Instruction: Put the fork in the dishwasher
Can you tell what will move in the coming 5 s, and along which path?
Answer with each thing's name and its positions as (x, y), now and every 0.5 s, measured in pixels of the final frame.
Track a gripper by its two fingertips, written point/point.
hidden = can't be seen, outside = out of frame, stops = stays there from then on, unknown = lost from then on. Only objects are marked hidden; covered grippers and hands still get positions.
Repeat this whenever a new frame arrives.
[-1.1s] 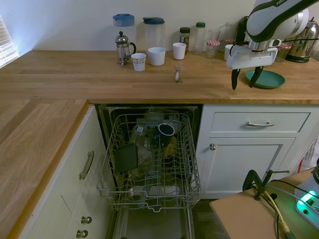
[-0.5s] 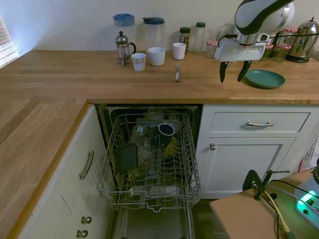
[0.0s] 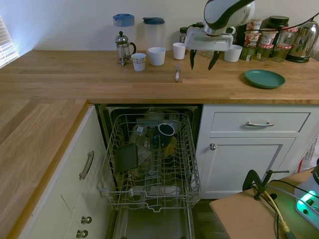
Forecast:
white-handled fork: (177, 73) (177, 73) (177, 73) (177, 73) (177, 73) (177, 73) (179, 73) (182, 70) (181, 65) (178, 65) (184, 85)
gripper: (211, 70)/(195, 69) (191, 68)/(175, 67) (187, 70)/(172, 68) (186, 73)/(172, 72) (186, 74)/(171, 73) (186, 74)/(174, 72) (183, 73)/(177, 73) (182, 72)/(181, 72) (182, 64)/(182, 64) (177, 65)/(177, 65) (185, 84)/(184, 84)

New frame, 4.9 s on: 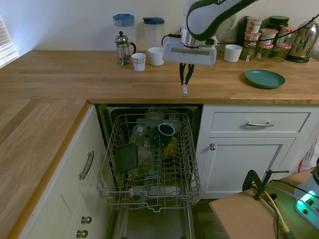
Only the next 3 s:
white-handled fork: (184, 83) (184, 96) (177, 132) (175, 155) (175, 165) (173, 166) (166, 173)
gripper: (183, 82)/(183, 82) (184, 92)/(184, 92) (175, 127)/(175, 127) (177, 155)/(176, 155) (175, 161)/(174, 161) (173, 161)/(172, 161) (173, 160)/(169, 159)

